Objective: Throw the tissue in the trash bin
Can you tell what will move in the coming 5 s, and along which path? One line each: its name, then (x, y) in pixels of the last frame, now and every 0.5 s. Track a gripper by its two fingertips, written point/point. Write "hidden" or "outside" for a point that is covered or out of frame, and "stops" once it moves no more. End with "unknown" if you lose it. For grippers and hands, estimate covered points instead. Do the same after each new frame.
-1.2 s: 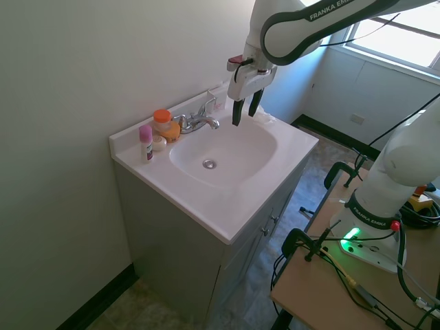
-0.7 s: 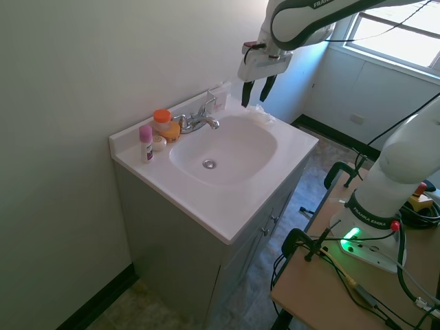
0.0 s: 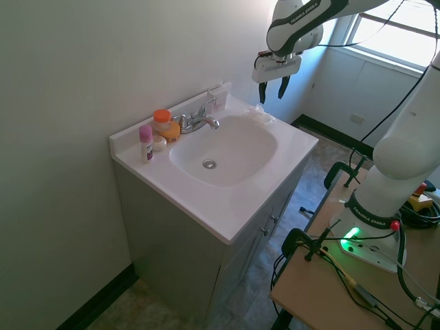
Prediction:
crumpled white tissue: (261, 115) (261, 115) (261, 115) (261, 115) (262, 110) (264, 104) (267, 99) (273, 101) (270, 104) hidden hidden
gripper: (281, 96)/(265, 101) (273, 104)/(258, 110) (268, 108)/(254, 115) (264, 112)/(250, 118) (262, 112)/(254, 116) (261, 113)/(257, 114) (270, 84)/(270, 84) (266, 102)/(266, 102) (267, 102)/(267, 102) (271, 103)/(265, 103) (289, 92)/(276, 91)

